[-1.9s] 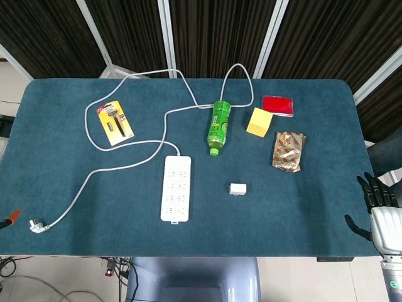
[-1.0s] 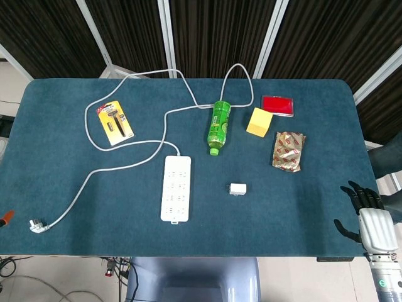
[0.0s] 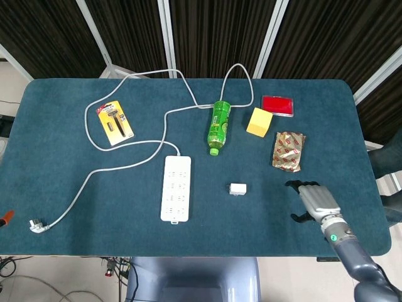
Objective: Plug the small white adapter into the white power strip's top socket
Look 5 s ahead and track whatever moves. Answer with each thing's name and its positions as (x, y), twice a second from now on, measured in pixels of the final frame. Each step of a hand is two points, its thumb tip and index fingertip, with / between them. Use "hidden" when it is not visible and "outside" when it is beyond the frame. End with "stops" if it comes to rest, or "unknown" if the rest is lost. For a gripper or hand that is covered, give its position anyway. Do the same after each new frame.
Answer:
small white adapter: (237, 189) (237, 189) (237, 189) (237, 189) (235, 189) (228, 188) (225, 187) stops
right robot hand: (291, 215)/(285, 184) (267, 214)/(262, 185) (259, 214)/(253, 185) (253, 216)/(248, 187) (248, 214)/(243, 187) (240, 211)/(235, 185) (235, 204)/(229, 176) (228, 200)/(224, 174) (224, 197)/(222, 176) (223, 195)/(224, 179) (222, 194)/(223, 180)

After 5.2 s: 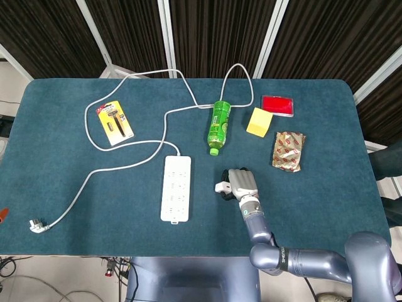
small white adapter: (224, 187) (218, 183) (207, 181) (196, 176) (190, 169) (187, 170) stops
right robot hand: (222, 193)/(223, 180) (218, 190)/(217, 176) (208, 188)/(204, 173) (195, 184)/(193, 168) (188, 178)/(188, 162) (183, 177)/(184, 163) stops

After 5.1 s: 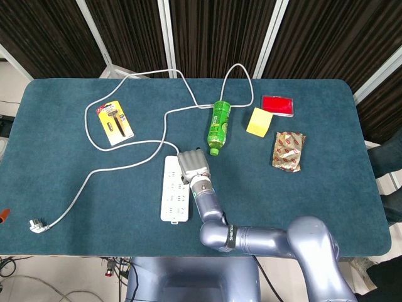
right robot hand: (183, 178)/(183, 164) (179, 180)/(179, 166) (179, 180)/(179, 166) (180, 181)/(179, 166) (182, 182)/(177, 164) (186, 186)/(175, 157) (191, 185)/(179, 148) (209, 179)/(201, 143) (218, 175)/(210, 148) (213, 179)/(202, 154) (202, 186)/(190, 161)

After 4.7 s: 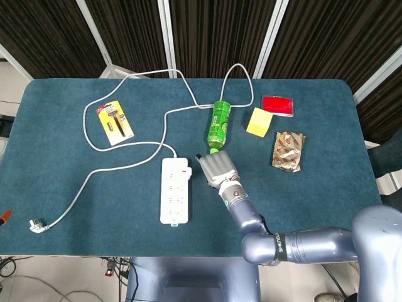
right robot hand: (209, 182)/(197, 156) (198, 188)/(186, 164) (193, 189)/(181, 165) (191, 191)/(180, 167) (190, 191)/(179, 167) (189, 192)/(177, 168) (189, 192)/(177, 167) (190, 193)/(178, 169) (191, 193)/(178, 169) (192, 194)/(179, 169) (194, 195)/(181, 169)

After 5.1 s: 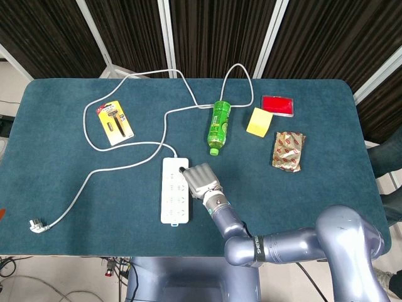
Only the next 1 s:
right robot hand: (194, 195)/(182, 169) (193, 169)/(185, 143) (240, 169)/(236, 126)

